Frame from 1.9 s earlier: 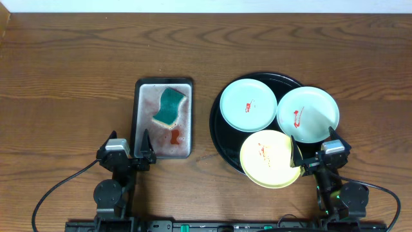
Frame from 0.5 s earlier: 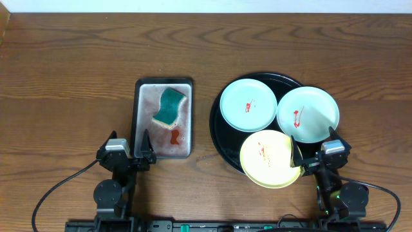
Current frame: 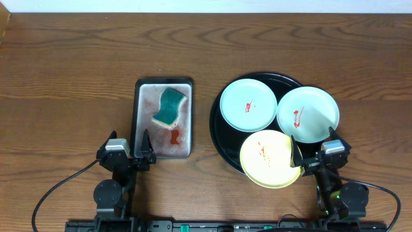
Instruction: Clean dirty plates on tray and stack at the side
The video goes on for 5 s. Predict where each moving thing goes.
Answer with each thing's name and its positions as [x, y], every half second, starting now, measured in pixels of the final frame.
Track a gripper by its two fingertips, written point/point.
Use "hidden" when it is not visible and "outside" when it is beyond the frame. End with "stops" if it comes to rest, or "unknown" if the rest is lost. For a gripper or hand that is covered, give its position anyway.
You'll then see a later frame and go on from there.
robot's left gripper: [117, 132]/[147, 132] [117, 132]/[147, 132] [117, 135]/[146, 133] [119, 131]/[149, 127] [124, 99]/[154, 96] [134, 106]/[160, 100] [151, 99]/[177, 99] [155, 105]/[177, 105] [163, 106]/[180, 107] [170, 108]/[171, 108] [160, 108]/[171, 107]
robot's right gripper: [293, 137]/[328, 129] [293, 137]/[327, 129] [291, 138]/[325, 130] [289, 144]/[321, 139] [286, 138]/[316, 135] [284, 136]/[314, 134] [284, 136]/[313, 135] [285, 135]/[311, 134] stops

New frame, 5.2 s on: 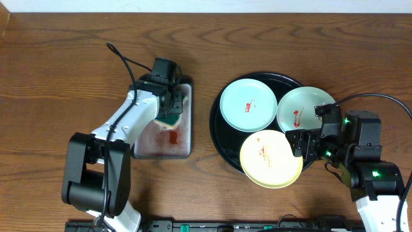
yellow plate: [271, 159] [271, 159] [271, 159] [271, 159] [271, 159] [271, 159] [271, 159] [271, 159] [269, 158] [266, 156] [262, 154]
robot's left gripper: [165, 106]/[176, 106] [166, 110]/[176, 110] [165, 114]/[173, 114] [161, 112]/[178, 113] [167, 113]/[178, 114] [170, 115]/[171, 115] [165, 114]/[167, 113] stops
robot's right gripper: [287, 134]/[310, 132] [287, 133]/[310, 132] [287, 133]/[310, 131] [287, 132]/[310, 130] [287, 131]/[310, 130] [287, 133]/[310, 132] [284, 152]/[304, 154] [288, 160]/[305, 163] [290, 160]/[304, 163] [293, 162]/[298, 163] [290, 147]/[290, 147]

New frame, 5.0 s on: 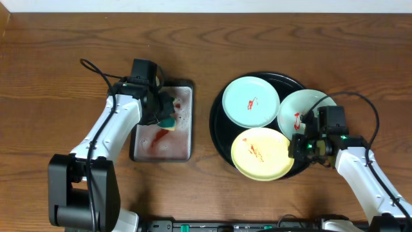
green and yellow sponge: [165, 112] [165, 112] [165, 112] [165, 111] [165, 111] [160, 98] [156, 84] [161, 97] [174, 121] [180, 121] [186, 109]
robot's left gripper: [165, 114]/[167, 113] [165, 114]/[167, 113] [165, 114]/[167, 113] [166, 112]/[167, 111] [166, 112]/[167, 111] [161, 95]/[163, 94] [156, 84]/[157, 83] [159, 100]/[161, 99] [175, 123]/[177, 123] [183, 123]/[185, 123] [180, 120]/[182, 120]

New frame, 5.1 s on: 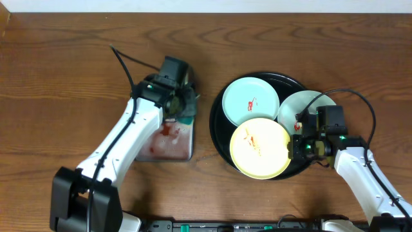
green and yellow sponge: [187, 106] [246, 122] [256, 148] [248, 138] [259, 145] [255, 144] [258, 146] [261, 148] [254, 139] [267, 156] [258, 145]
robot's left gripper: [183, 111]/[185, 111] [247, 122]/[248, 123] [257, 150]/[259, 150] [243, 137]/[244, 138] [258, 145]/[260, 146] [241, 142]/[243, 143] [255, 144]/[257, 145] [256, 149]/[258, 150] [246, 135]/[247, 135] [264, 158]/[266, 158] [249, 147]/[251, 147]

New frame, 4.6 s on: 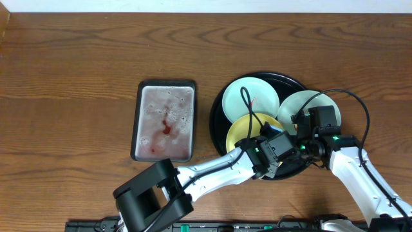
green and yellow sponge: [270, 160] [255, 141] [233, 123] [190, 106] [176, 109] [169, 117] [169, 121] stops
yellow plate: [256, 143] [256, 143] [256, 144] [257, 143] [256, 143] [255, 144] [264, 136] [271, 127] [271, 118] [273, 107] [273, 101]
robot's left gripper: [263, 159]/[264, 160] [247, 143]/[249, 144] [228, 122]/[230, 123] [184, 104]/[186, 103] [162, 112]/[163, 112] [163, 116]/[165, 115] [158, 121]/[174, 119] stops
robot's right gripper: [285, 149]/[285, 149] [284, 149]/[284, 149] [283, 150]/[286, 150] [281, 153]/[285, 153] [280, 152]/[283, 152] [282, 151]/[282, 151] [284, 151]/[284, 151] [304, 123]/[304, 123] [297, 112]/[297, 112] [297, 102]/[297, 102] [297, 98]/[297, 98]

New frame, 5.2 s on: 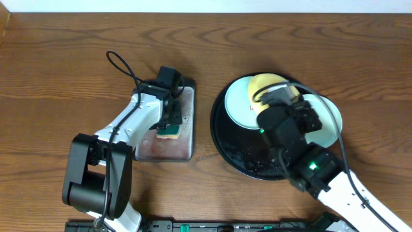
yellow plate: [274, 99] [333, 86] [340, 94] [346, 101] [352, 108] stops
robot's right gripper: [301, 97]/[301, 97] [364, 102]/[364, 102] [393, 133]/[393, 133] [381, 138]/[381, 138] [357, 127]/[365, 136] [339, 110]/[353, 119] [297, 113]/[314, 117] [252, 137]/[276, 128] [249, 153]/[274, 144] stops

